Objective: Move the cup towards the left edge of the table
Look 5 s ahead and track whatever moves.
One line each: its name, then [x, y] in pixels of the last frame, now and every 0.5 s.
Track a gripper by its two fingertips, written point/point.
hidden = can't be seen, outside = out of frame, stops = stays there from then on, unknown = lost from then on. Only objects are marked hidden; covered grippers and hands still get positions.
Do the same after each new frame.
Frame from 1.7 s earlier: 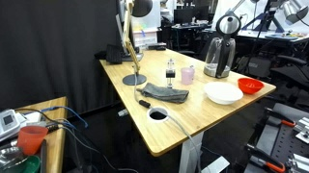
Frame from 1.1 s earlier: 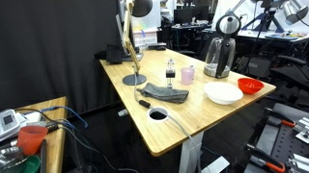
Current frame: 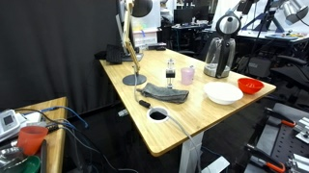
gripper: [245, 13]/[241, 10] [221, 30]/[214, 31] [214, 40]/[205, 42] [214, 42]/[204, 44] [210, 63]/[196, 66] [209, 63]/[195, 67] [210, 66]/[194, 68] [204, 69]/[187, 69] [201, 70]/[185, 70] [200, 68]/[184, 67] [201, 64]/[185, 63]

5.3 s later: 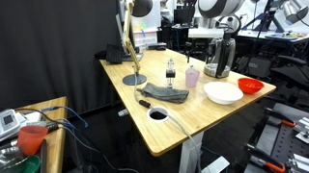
translucent pink cup: [192, 78] [192, 78] [192, 78] [192, 78] [190, 77] [189, 69] [191, 66] [193, 74] [193, 76] [194, 87] [190, 99]
gripper: [206, 64]/[189, 63] [212, 70]/[194, 70] [211, 77]/[195, 78] [203, 80]/[196, 80] [197, 77]/[196, 77] [194, 68]/[194, 68] [201, 62]/[200, 62] [198, 72]/[198, 73] [199, 73]/[198, 73] [201, 84]/[200, 84] [197, 98]/[196, 98]

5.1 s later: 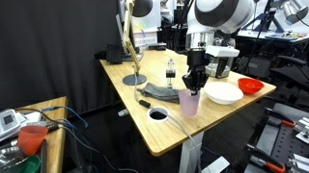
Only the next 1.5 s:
gripper: [195, 100]/[194, 100] [193, 103]/[191, 104] [193, 93]/[184, 97] [196, 85]/[183, 88]

